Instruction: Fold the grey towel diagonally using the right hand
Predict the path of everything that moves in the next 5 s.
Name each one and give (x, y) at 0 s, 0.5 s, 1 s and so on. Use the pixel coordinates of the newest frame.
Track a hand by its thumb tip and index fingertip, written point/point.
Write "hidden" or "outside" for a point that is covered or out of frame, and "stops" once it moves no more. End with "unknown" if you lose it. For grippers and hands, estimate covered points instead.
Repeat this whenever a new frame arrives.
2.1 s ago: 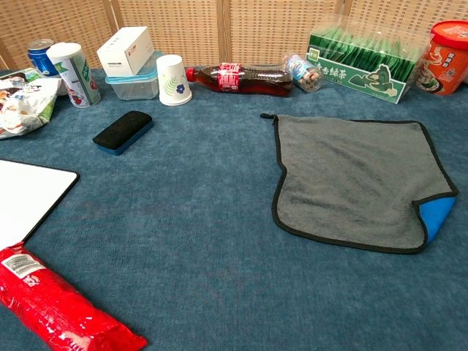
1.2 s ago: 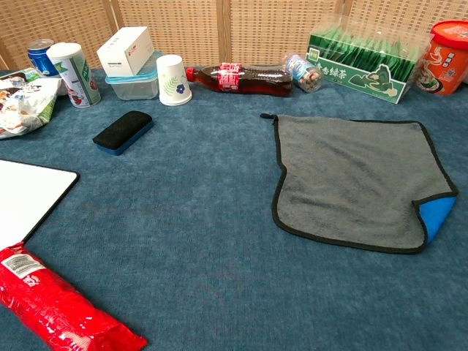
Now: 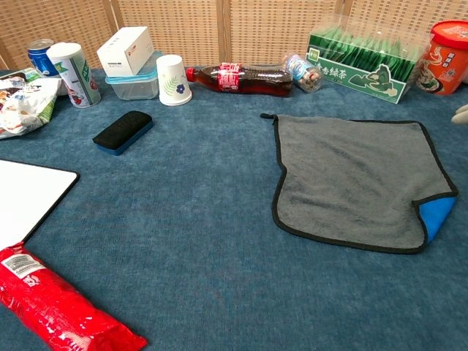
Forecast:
right robot hand: (467, 186)/(452, 121) (467, 200)/(441, 154) (461, 211)/(413, 178) (457, 217)/(412, 193) (457, 221)/(419, 203) (449, 217)/(415, 201) (433, 232)/(399, 216) (429, 229)/(397, 215) (439, 228)/(409, 216) (437, 232)/(415, 223) (432, 232)/(425, 229)

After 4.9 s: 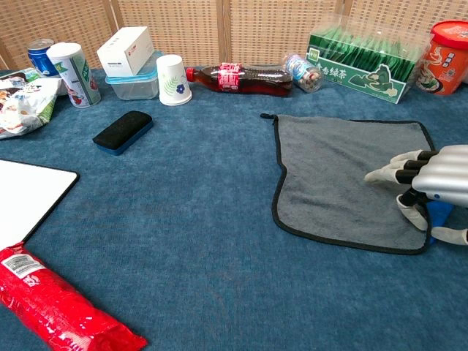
grey and blue towel: (361, 182) (361, 182) (361, 181) (359, 179) (353, 174) (343, 169) (335, 158) (332, 154) (328, 153) stops
right robot hand: (431, 232)/(425, 228) (432, 236)/(428, 231) (431, 227)/(427, 221) (419, 204)/(415, 198) (385, 177)/(381, 171) (348, 149)/(347, 144) (313, 122)/(312, 117) (300, 116)/(300, 111) (290, 117)/(285, 105) (285, 119)/(268, 85) (295, 113)/(271, 43)

